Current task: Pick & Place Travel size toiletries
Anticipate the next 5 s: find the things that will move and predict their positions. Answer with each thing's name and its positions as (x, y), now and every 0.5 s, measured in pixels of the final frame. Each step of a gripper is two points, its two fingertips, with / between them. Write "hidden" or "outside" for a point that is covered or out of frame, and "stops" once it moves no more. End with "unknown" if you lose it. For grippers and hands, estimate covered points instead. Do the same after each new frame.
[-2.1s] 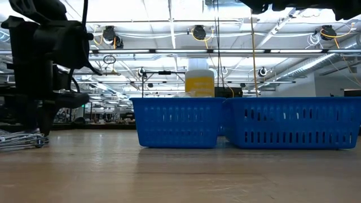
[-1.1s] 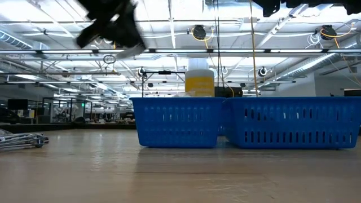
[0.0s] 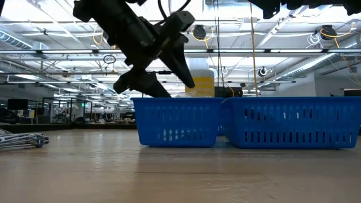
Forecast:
slim silvery toiletry packet: (7, 135) (7, 135) (7, 135) (7, 135) (7, 135) (7, 135) (37, 136) (51, 137) (56, 137) (65, 128) (102, 86)
robot's left gripper: (174, 101)/(193, 86) (118, 69)/(130, 51) (27, 99)/(23, 105) outside outside outside (28, 143)/(31, 146) (36, 140)/(44, 146) (39, 151)/(43, 155) (61, 145)/(62, 145) (116, 82)/(117, 82)

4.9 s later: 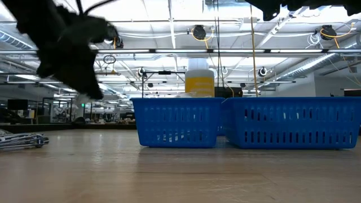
slim silvery toiletry packet: (86, 98) (164, 36) (180, 82) (184, 107) (187, 132) (187, 137) stops
long shiny toiletry packet: hidden hidden hidden hidden hidden hidden hidden hidden (8, 134) (14, 134) (19, 119)
robot's left gripper: (100, 101)/(101, 100) (169, 36)/(170, 34) (184, 80)/(186, 79) (180, 89)/(186, 83) (150, 95)/(164, 78) (51, 74)/(53, 55) outside outside outside outside outside

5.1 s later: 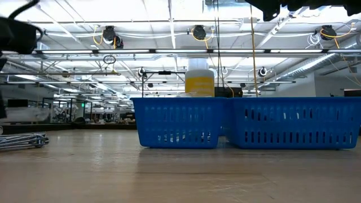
long shiny toiletry packet: (20, 115) (79, 60) (171, 41) (187, 88) (187, 89) (187, 89) (187, 90) (186, 106) (184, 126) (183, 135) (183, 135)
robot's left gripper: outside (77, 64)/(78, 63) (171, 42)/(171, 42) (184, 92)/(185, 91) (182, 95)/(184, 94) (182, 95)/(184, 94) (182, 96)/(184, 93) (179, 99)/(187, 92) (169, 83)/(182, 67) (79, 71)/(87, 54) outside

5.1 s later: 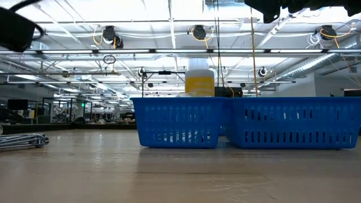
long shiny toiletry packet: hidden hidden hidden (2, 138) (2, 138) (2, 136) (56, 94) (117, 78) (176, 86) (186, 103) (184, 119)
robot's left gripper: outside outside outside outside outside outside (45, 103)/(46, 102) (145, 52)/(148, 49) (184, 73)/(187, 70) (186, 111)/(190, 109) (184, 112)/(196, 103)

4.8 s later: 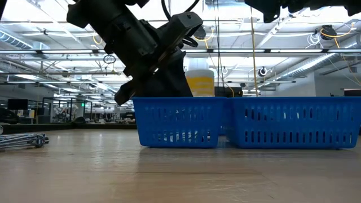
long shiny toiletry packet: (185, 112) (182, 130) (182, 134) stops
flat silvery toiletry packet: (23, 139) (23, 139) (23, 139) (23, 139) (23, 139) (23, 139) (23, 139) (30, 138) (52, 128) (103, 89) (150, 64)
robot's left gripper: (186, 110)/(193, 105) (181, 110)/(196, 98) (123, 60)/(133, 41) (17, 105)/(26, 98) (26, 114)/(33, 113) (18, 115)/(26, 115) (10, 148)/(19, 147) (9, 156)/(17, 156) (55, 140)/(56, 140) (122, 86)/(123, 85) (178, 41)/(178, 41)

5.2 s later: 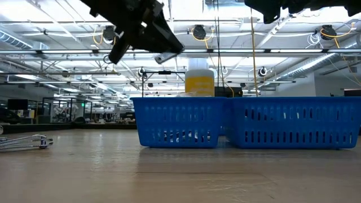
flat silvery toiletry packet: (169, 55) (177, 78) (177, 78) (179, 119) (179, 136) stops
wide clear toiletry packet: hidden hidden hidden hidden hidden hidden hidden (0, 135) (8, 133) (51, 126) (151, 74)
robot's left gripper: (180, 51)/(181, 49) (187, 75)/(188, 74) (188, 76)/(188, 75) (184, 79)/(192, 71) (174, 63)/(182, 44) outside/(11, 67) outside outside outside (42, 134)/(43, 134) (151, 84)/(152, 83)

